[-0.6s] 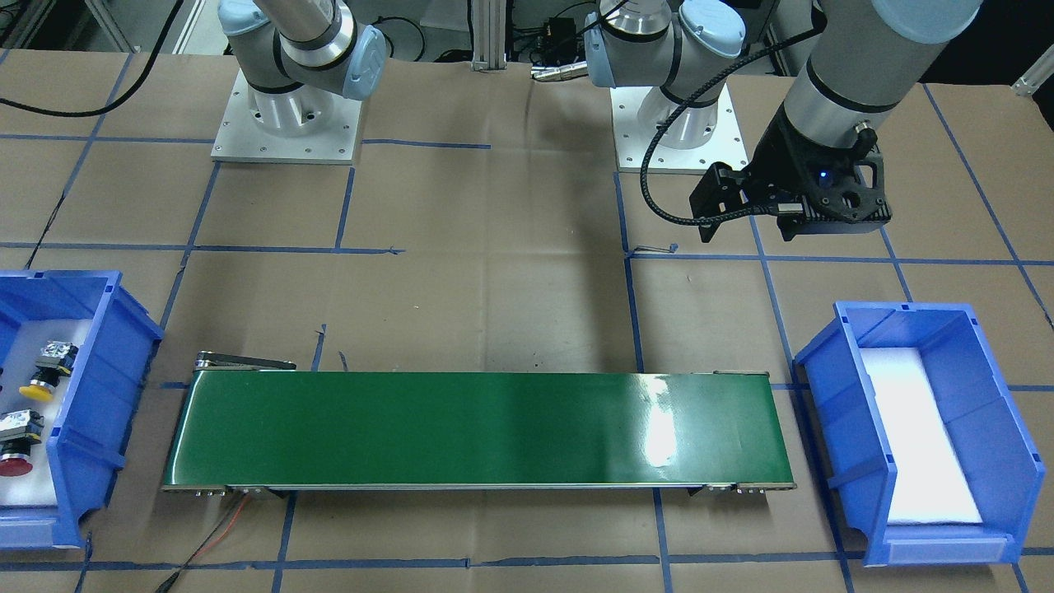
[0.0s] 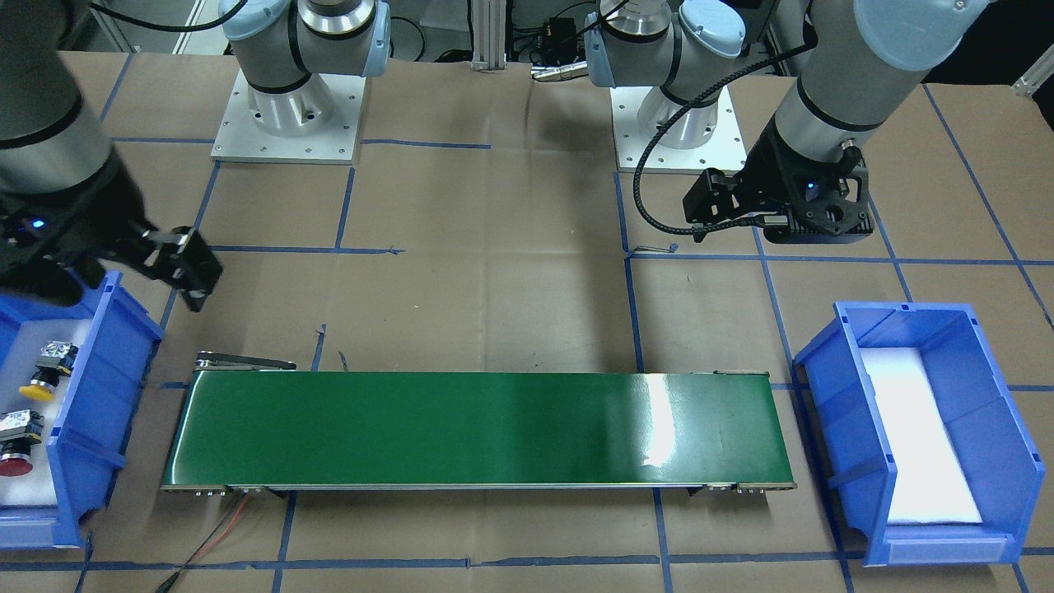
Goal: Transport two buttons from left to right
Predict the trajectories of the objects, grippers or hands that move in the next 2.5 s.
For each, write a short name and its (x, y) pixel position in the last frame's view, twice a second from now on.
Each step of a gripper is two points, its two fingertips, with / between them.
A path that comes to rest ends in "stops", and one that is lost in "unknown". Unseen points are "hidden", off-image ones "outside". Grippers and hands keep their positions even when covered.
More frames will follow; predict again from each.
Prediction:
robot's right gripper: (199, 298)/(105, 277) (295, 209)/(204, 190) (299, 211)/(217, 198) (308, 199)/(226, 194) stops

